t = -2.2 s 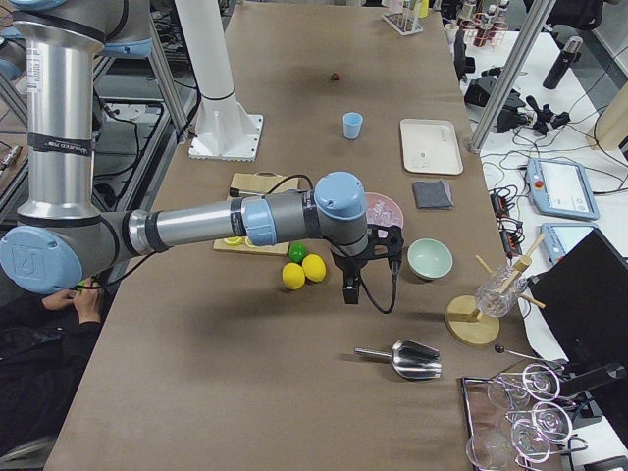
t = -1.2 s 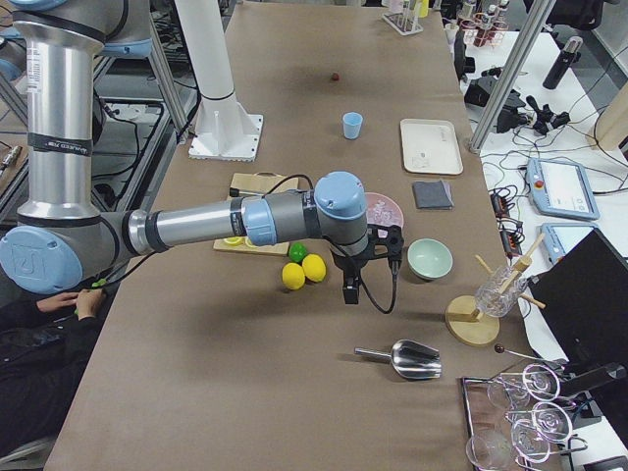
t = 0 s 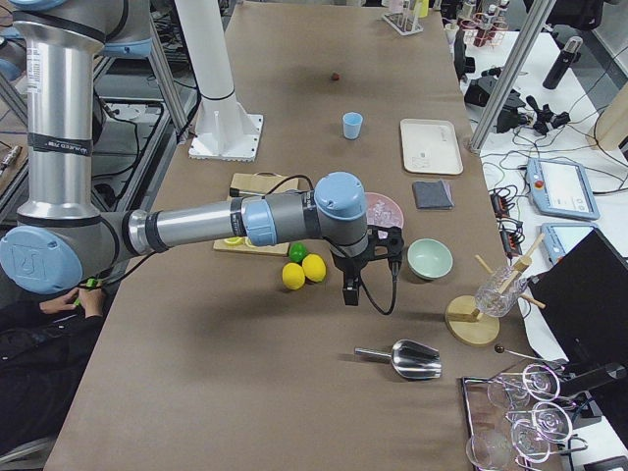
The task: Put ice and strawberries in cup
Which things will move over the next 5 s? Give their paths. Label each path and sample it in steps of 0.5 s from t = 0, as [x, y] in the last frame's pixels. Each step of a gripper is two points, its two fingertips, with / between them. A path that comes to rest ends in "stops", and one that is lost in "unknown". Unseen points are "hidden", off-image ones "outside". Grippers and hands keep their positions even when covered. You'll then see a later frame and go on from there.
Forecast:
left gripper: [351, 305]/[351, 301] [351, 305]/[351, 301] [351, 305]/[351, 301] [352, 305]/[352, 301] [353, 303]/[353, 300] [355, 302]/[355, 298] [363, 289]/[363, 285] [376, 261]/[376, 257] [381, 233]/[383, 229] [387, 221]/[391, 217] [393, 209]/[399, 206]

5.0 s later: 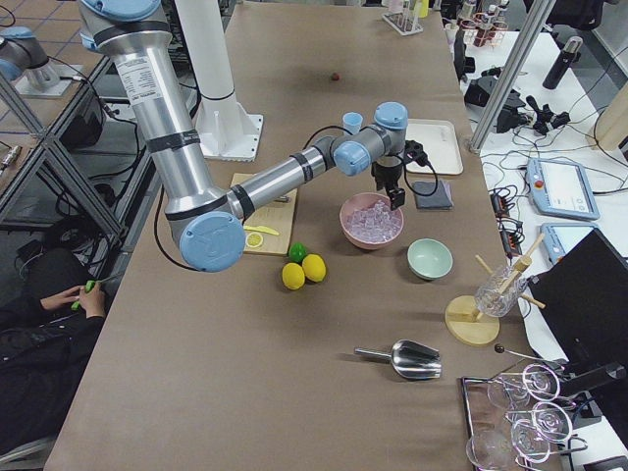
clear ice cube: [383, 215] [383, 215] [383, 215] [383, 215] [383, 215] [383, 215] [383, 214] [384, 211] [383, 189] [376, 155] [363, 133]
left gripper: [394, 209]/[399, 206] [388, 213]/[394, 210] [384, 215]/[390, 212] [384, 216]/[389, 213] [383, 216]/[388, 213] [383, 217]/[387, 214] [383, 217]/[386, 214] [383, 213]/[386, 211] [382, 190]/[385, 188] [375, 156]/[377, 154] [362, 133]/[363, 131]

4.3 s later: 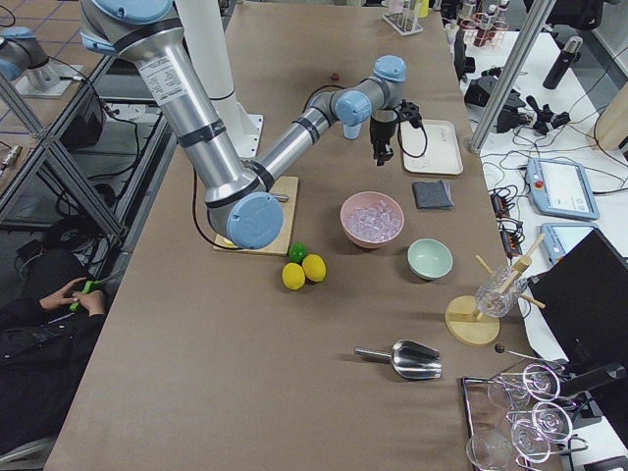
clear ice cube: [381, 164] [368, 142] [355, 120] hidden hidden hidden hidden hidden hidden hidden hidden
left gripper: [380, 165]/[383, 163] [367, 142]/[369, 140] [355, 120]/[355, 117] [349, 111]/[349, 108] [350, 115]/[350, 111] [355, 125]/[356, 121] [370, 149]/[371, 145] [385, 173]/[386, 169] [390, 194]/[392, 190] [393, 212]/[394, 208] [391, 223]/[392, 219]

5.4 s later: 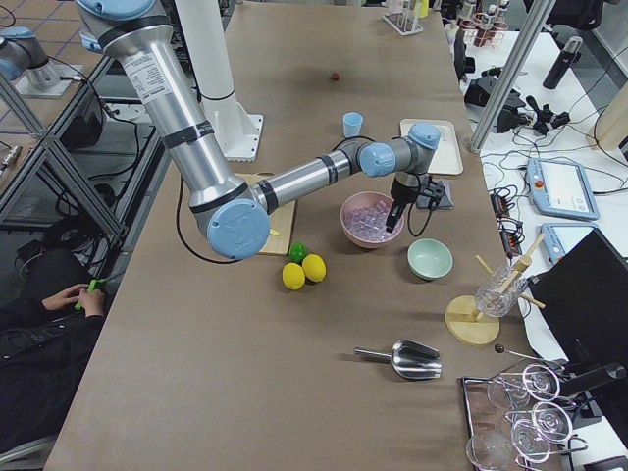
clear ice cube: [383, 237] [383, 237] [383, 237] [383, 238] [383, 239] [384, 240] [388, 227] [390, 212] [375, 175] [359, 137] [349, 111]
left gripper: [389, 232]/[390, 228] [387, 233]/[387, 229] [385, 235]/[385, 230] [384, 237]/[384, 232] [384, 239]/[384, 235] [385, 241]/[384, 238] [389, 228]/[387, 225] [391, 213]/[390, 210] [376, 175]/[374, 172] [360, 137]/[359, 134] [349, 111]/[349, 108]

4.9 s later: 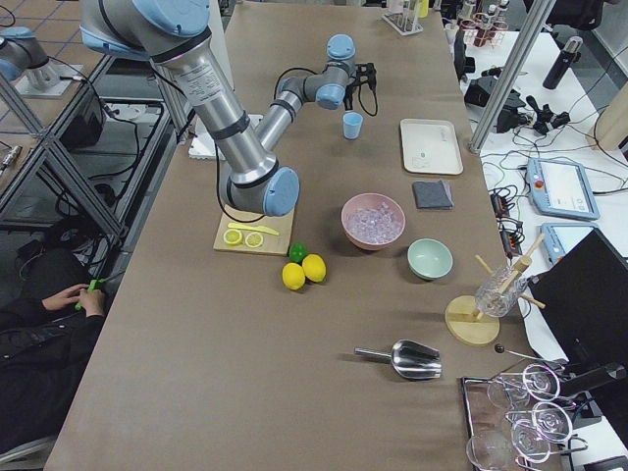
left gripper: [348, 110]/[348, 107] [350, 113]/[350, 110] [351, 116]/[351, 113] [350, 120]/[350, 117] [364, 156]/[364, 152] [378, 193]/[378, 188] [392, 230]/[393, 225] [386, 231]/[387, 226] [378, 228]/[380, 223] [371, 225]/[373, 220] [371, 230]/[372, 226]

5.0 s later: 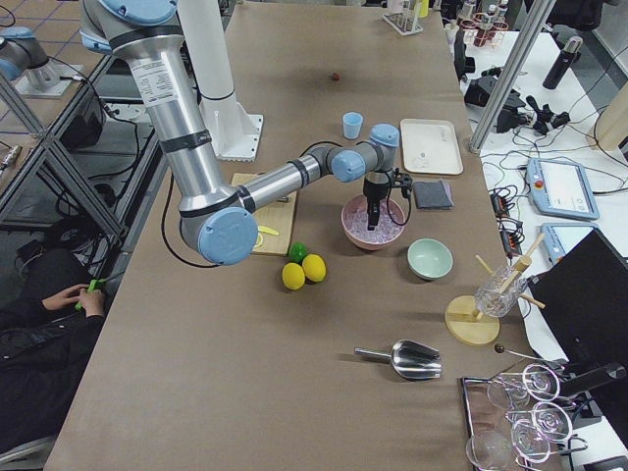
clear ice cube: [371, 229] [371, 229] [375, 204] [380, 176] [375, 146] [361, 122] [357, 116] hidden hidden hidden hidden
left gripper: [371, 230]/[372, 226] [371, 229]/[372, 226] [375, 204]/[376, 201] [380, 176]/[381, 173] [375, 146]/[376, 143] [361, 122]/[362, 119] [357, 116]/[358, 113] [355, 117]/[356, 114] [353, 118]/[354, 114] [357, 128]/[358, 124] [369, 150]/[370, 146]

